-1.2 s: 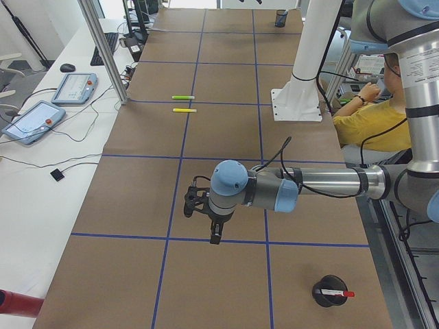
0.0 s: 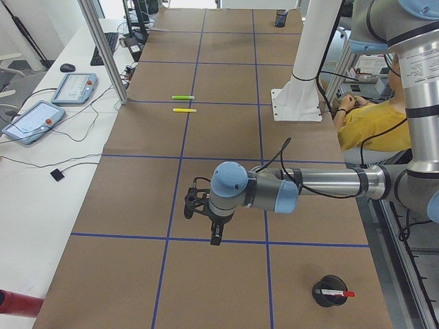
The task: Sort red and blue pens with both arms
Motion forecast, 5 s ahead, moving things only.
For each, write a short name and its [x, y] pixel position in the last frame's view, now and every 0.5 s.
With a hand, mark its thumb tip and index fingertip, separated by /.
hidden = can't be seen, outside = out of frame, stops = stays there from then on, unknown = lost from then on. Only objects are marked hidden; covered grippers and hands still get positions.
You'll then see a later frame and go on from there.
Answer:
green-handled reacher tool: hidden hidden [349, 96] [356, 81] [361, 90] [363, 92] [364, 92] [364, 91] [363, 90] stops
hand on the left: [355, 100]/[351, 95] [354, 101]/[351, 97] [354, 101]/[350, 98] outside outside outside outside [344, 92]/[341, 88] stops
hand on the right: [357, 101]/[353, 96] [356, 101]/[354, 95] [357, 101]/[356, 93] [376, 92]/[371, 89] [381, 95]/[375, 95] [381, 97]/[375, 97] [381, 97]/[375, 97] [381, 97]/[375, 97] [380, 97]/[375, 97] [379, 97]/[373, 97] [377, 98]/[371, 98]

